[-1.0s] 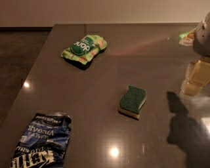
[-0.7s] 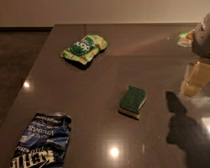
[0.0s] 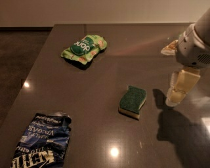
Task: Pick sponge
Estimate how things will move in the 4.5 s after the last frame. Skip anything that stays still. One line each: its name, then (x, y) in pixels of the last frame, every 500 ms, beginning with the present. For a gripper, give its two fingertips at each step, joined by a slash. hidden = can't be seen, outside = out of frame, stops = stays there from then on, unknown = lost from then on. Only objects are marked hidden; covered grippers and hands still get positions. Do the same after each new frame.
green and yellow sponge: (133, 102) (133, 102) (133, 102) (132, 102) (132, 103) (129, 106) (128, 105) (129, 95) (132, 83) (140, 136)
robot gripper: (161, 52)/(169, 104) (148, 61)/(158, 110) (138, 71)/(150, 116) (134, 77)/(144, 118) (131, 86)/(138, 115) (131, 89)/(136, 111) (131, 87)/(136, 106) (133, 77)/(138, 97) (136, 65)/(142, 84) (138, 61)/(142, 68)

